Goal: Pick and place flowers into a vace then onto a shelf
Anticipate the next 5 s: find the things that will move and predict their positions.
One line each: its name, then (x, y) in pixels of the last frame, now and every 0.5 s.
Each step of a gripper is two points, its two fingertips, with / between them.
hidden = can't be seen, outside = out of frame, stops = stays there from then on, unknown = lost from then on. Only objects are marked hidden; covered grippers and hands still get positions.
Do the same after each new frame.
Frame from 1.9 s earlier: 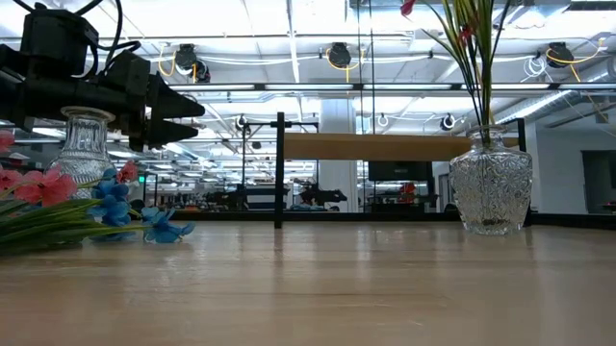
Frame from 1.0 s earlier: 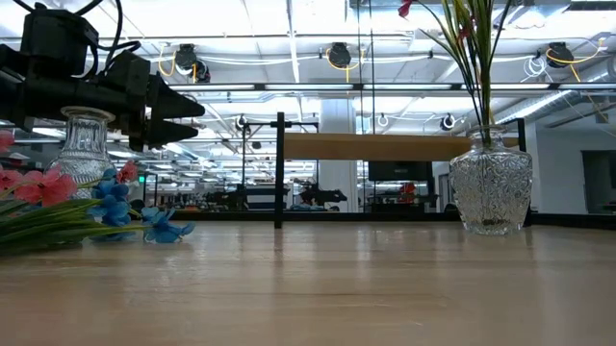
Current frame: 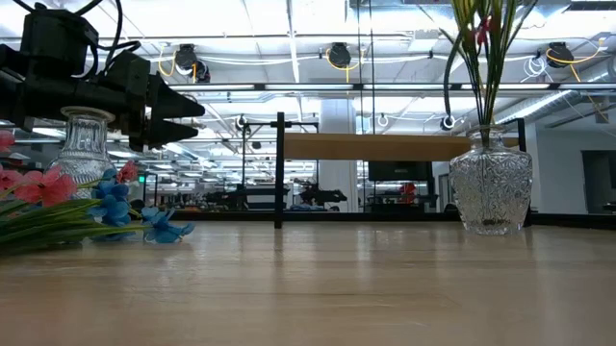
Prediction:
single flower with dark curved stem: (462, 27) (547, 21) (567, 17) (547, 19) (529, 19) (516, 21) (511, 34) (508, 33) (506, 28) stops
robot's right gripper: outside outside outside outside outside outside (513, 5)/(513, 5) outside outside stops

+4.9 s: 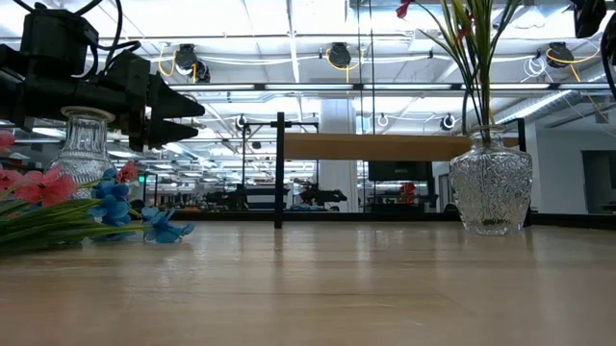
single flower with dark curved stem: (504, 24) (506, 25) (515, 32) (519, 47) (528, 68) (531, 73) (531, 67) (531, 60) (509, 55) (495, 53) (495, 53)
robot's right gripper: outside outside outside (514, 22)/(514, 21) (516, 52)/(516, 47) (516, 62)/(516, 43) (514, 65)/(513, 49) (522, 59)/(531, 43) (551, 41)/(588, 43) (546, 25)/(599, 77) (505, 154)/(595, 232)

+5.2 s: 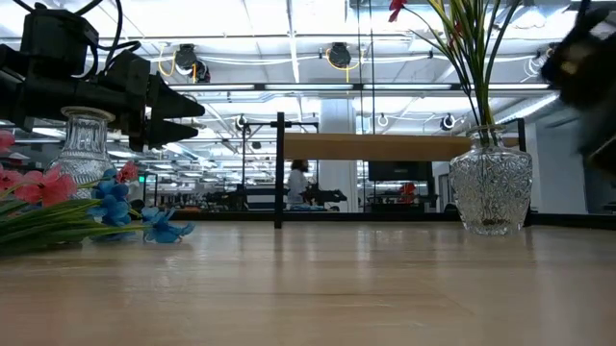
red flower bunch with grassy leaves: (472, 63) (472, 63) (472, 63) (472, 63) (472, 63) (472, 63) (472, 63) (472, 63) (466, 65) (460, 66) (458, 67)
single flower with dark curved stem: (495, 53) (495, 53) (495, 53) (495, 53) (495, 53) (494, 53) (494, 53) (494, 53) (491, 53) (489, 53) (486, 44)
robot's right gripper: (605, 139)/outside outside outside (540, 149)/(543, 213) (515, 78)/(512, 127) (514, 50)/(516, 81) (504, 49)/(510, 70) (485, 50)/(494, 61) (479, 56)/(486, 62) (482, 58)/(482, 59) (482, 33)/(482, 33)

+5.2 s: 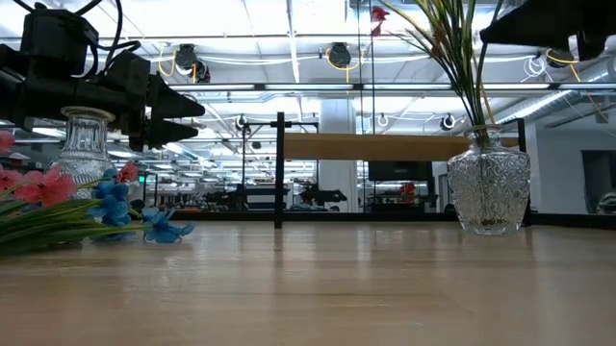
red flower bunch with grassy leaves: (457, 68) (457, 67) (464, 66) (469, 65) (470, 65) (470, 65) (470, 65) (461, 69) stops
single flower with dark curved stem: (485, 40) (495, 67) (495, 62) (496, 59) (497, 58) (497, 58) (497, 58) (481, 61) (478, 60) (483, 58) (483, 58)
robot's right gripper: (483, 33)/(484, 34) (491, 65)/(491, 65) (489, 62)/(493, 69) (507, 37)/(511, 61) outside/(536, 33) outside outside/(335, 12) outside outside outside outside/(4, 24)

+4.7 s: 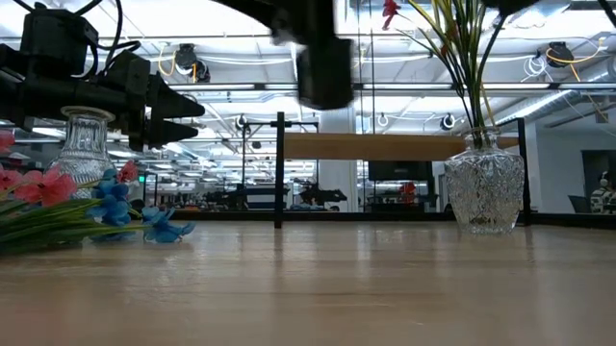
red flower bunch with grassy leaves: (462, 69) (461, 69) (458, 69) (456, 70) (455, 70) (455, 70) (452, 72) (452, 72) (454, 71) (452, 73) (450, 74)
single flower with dark curved stem: (483, 58) (483, 58) (479, 58) (473, 58) (472, 58) (471, 58) (465, 60) (465, 60) (469, 58) (464, 60) (461, 61)
robot's right gripper: outside outside/(7, 37) outside outside outside outside outside outside outside outside outside

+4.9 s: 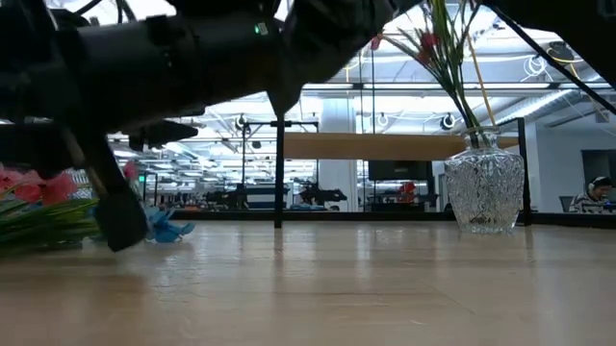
single flower with dark curved stem: (460, 62) (465, 59) (468, 58) (465, 59) (460, 62) (459, 62) (464, 60) (449, 67) (457, 64) (466, 60) (472, 58)
blue flower bunch with green stem: (63, 224) (63, 224) (63, 224) (63, 224) (63, 224) (63, 224) (60, 224) (64, 231) (149, 233) (233, 236) (284, 237)
pink flower bunch with green leaves: (34, 197) (34, 197) (34, 197) (34, 197) (33, 197) (32, 197) (31, 199) (34, 202) (47, 206) (61, 209) (69, 211)
robot's right gripper: outside outside outside outside outside (24, 275)/(24, 275) outside outside outside (265, 228)/(265, 228) (238, 189)/(238, 189)

